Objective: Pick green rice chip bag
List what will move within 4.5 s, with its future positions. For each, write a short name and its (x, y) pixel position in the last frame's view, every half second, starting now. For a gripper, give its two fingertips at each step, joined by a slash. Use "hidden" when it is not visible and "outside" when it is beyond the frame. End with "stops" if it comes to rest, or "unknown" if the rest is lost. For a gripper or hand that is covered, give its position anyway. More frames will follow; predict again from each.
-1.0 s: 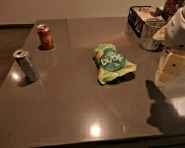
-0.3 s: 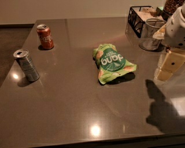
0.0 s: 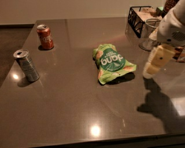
green rice chip bag: (112, 63) (112, 63) (112, 63) (112, 63) (112, 63) (112, 63) (112, 63) (110, 61) (108, 59) (106, 56)
robot gripper: (147, 76)/(150, 37) (133, 68)/(143, 36) (121, 61)/(135, 34) (116, 63)/(130, 36) (111, 64)/(125, 38) (107, 67)/(120, 43) (106, 69)/(116, 48) (105, 64)/(113, 50) (105, 60)/(109, 52) (101, 55)/(106, 48)

